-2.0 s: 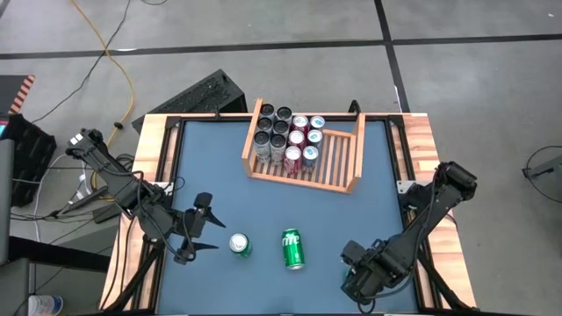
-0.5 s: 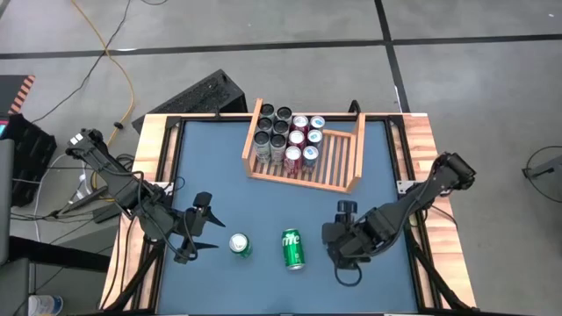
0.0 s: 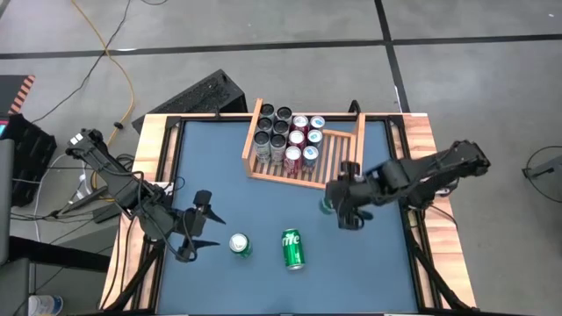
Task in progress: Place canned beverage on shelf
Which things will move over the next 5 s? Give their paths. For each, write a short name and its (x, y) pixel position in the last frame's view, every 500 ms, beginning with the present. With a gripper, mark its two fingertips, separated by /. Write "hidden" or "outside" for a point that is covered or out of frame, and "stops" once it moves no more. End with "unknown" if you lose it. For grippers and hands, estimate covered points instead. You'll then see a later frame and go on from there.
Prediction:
green Sprite can: (331, 205) hidden hidden (317, 240) (322, 235) (327, 226) (327, 208) (325, 206) (327, 208) stops
green Sprite can: (293, 248) (293, 248) (293, 248) (293, 248) (293, 248) (293, 248) (293, 248) (293, 248) (295, 248) (302, 247) (309, 245)
robot's left gripper: (226, 225)/(220, 244) (227, 225)/(221, 245) (232, 236)/(225, 255) (234, 243)/(225, 262) (235, 247)/(225, 265) (235, 248)/(224, 267) (237, 248)/(228, 267) (248, 250)/(243, 269) (264, 236)/(262, 255) (299, 205)/(300, 222) (327, 203)/(330, 219)
robot's right gripper: (331, 208)/(332, 193) (323, 232)/(320, 218) (318, 240)/(314, 226) (318, 239)/(315, 225) (318, 233)/(319, 215) (324, 220)/(331, 204) (309, 251)/(318, 235) (286, 250)/(296, 237) (289, 249)/(298, 235) (357, 244)/(370, 235) (363, 246)/(377, 237)

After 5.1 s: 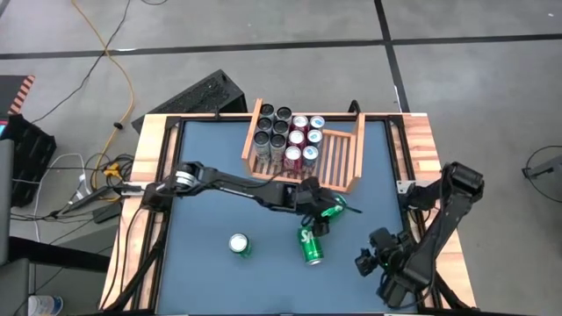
green Sprite can: (330, 209) (328, 215) (326, 221) (325, 226) (328, 228) (331, 231) (327, 221) (313, 208) (303, 210) (296, 220) (295, 223)
green Sprite can: (310, 245) (307, 246) (304, 247) (300, 248) (297, 249) (293, 250) stops
robot's left gripper: (327, 201)/(331, 216) (322, 205)/(326, 219) (315, 212)/(316, 226) (310, 221)/(306, 237) (303, 220)/(299, 235) (323, 222)/(322, 238) (321, 220)/(322, 236) (302, 200)/(301, 217) (298, 205)/(295, 222) (293, 213)/(286, 231) (292, 217)/(285, 235)
robot's right gripper: (363, 247)/(377, 239) (361, 252)/(375, 244) (360, 253)/(374, 244) (359, 255)/(373, 246) (357, 254)/(371, 246) (353, 255)/(366, 246) (353, 259)/(366, 248) (338, 245)/(349, 233) (320, 220)/(332, 208) (329, 235)/(340, 218) (317, 244)/(320, 221)

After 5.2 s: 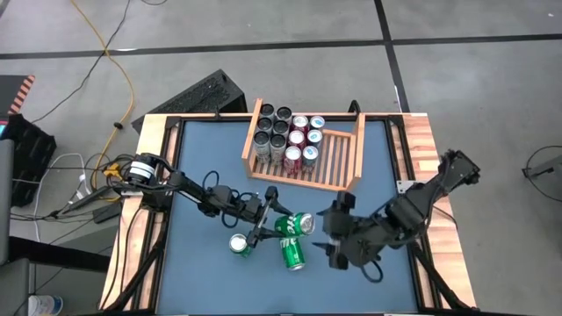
green Sprite can: (294, 225) (293, 225) (292, 225) (297, 213) (292, 212) (290, 208) (289, 204) (287, 199) (284, 197) (282, 195) hidden
robot's left gripper: (292, 217)/(285, 235) (292, 215)/(286, 233) (292, 215)/(286, 233) (293, 208)/(290, 226) (287, 203)/(290, 222) (284, 201)/(290, 220) (282, 198)/(289, 215) (279, 194)/(288, 211) (275, 191)/(285, 207) stops
robot's right gripper: (313, 241)/(317, 215) (305, 230)/(318, 211) (299, 234)/(313, 214) (305, 225)/(322, 208) (299, 213)/(316, 196) (294, 212)/(309, 194) (294, 202)/(311, 186) (293, 201)/(310, 185) (290, 191)/(308, 177) (283, 196)/(299, 181) (281, 193)/(294, 181)

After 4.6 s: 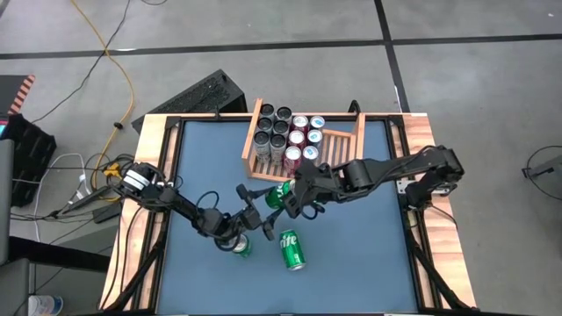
green Sprite can: (282, 194) hidden hidden hidden hidden hidden hidden hidden (284, 207) hidden hidden
robot's left gripper: (273, 189)/(284, 204) (273, 189)/(284, 204) (272, 196)/(283, 214) (267, 205)/(276, 224) (246, 203)/(243, 227) (212, 223)/(195, 244) (211, 225)/(194, 245) (210, 224)/(194, 244) (215, 227)/(198, 246) (218, 223)/(202, 243) (223, 215)/(209, 236)
robot's right gripper: (282, 197)/(298, 182) (282, 193)/(294, 182) (289, 198)/(298, 184) (317, 192)/(317, 174) (332, 179)/(328, 162) (314, 200)/(301, 188) (302, 206)/(289, 196) (293, 212)/(280, 201) stops

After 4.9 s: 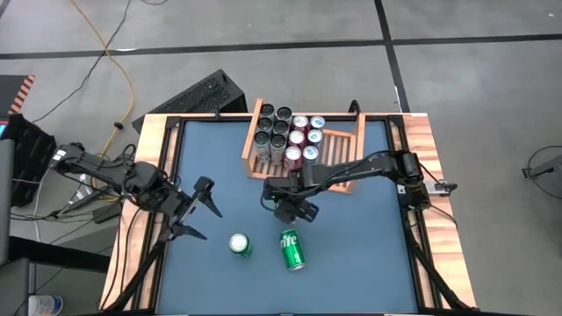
robot's left gripper: (221, 218)/(207, 238) (224, 214)/(210, 235) (224, 214)/(210, 235) (224, 214)/(211, 235) (227, 211)/(215, 232) (228, 212)/(216, 232) (229, 211)/(217, 232) (229, 211)/(217, 232) (229, 210)/(218, 231) (231, 202)/(223, 224) (232, 200)/(224, 221)
robot's right gripper: (290, 212)/(276, 202) (290, 213)/(277, 201) (293, 216)/(276, 200) (281, 204)/(283, 181) (275, 212)/(286, 192) (280, 212)/(291, 191) (280, 209)/(292, 189) (278, 207)/(292, 189) (286, 207)/(295, 194) (290, 210)/(295, 195) (308, 195)/(309, 178)

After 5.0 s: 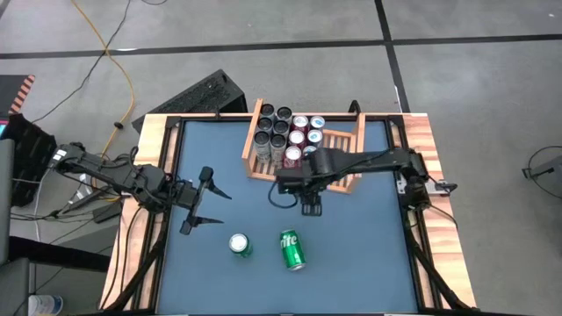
robot's right gripper: (308, 195)/(309, 178) (340, 155)/(346, 140) (341, 132)/(348, 119) (334, 134)/(339, 122) (333, 137)/(337, 125) (332, 138)/(336, 126) (332, 140)/(336, 123) (331, 132)/(338, 115) (318, 167)/(330, 151) (288, 234)/(305, 219) (283, 255)/(299, 242)

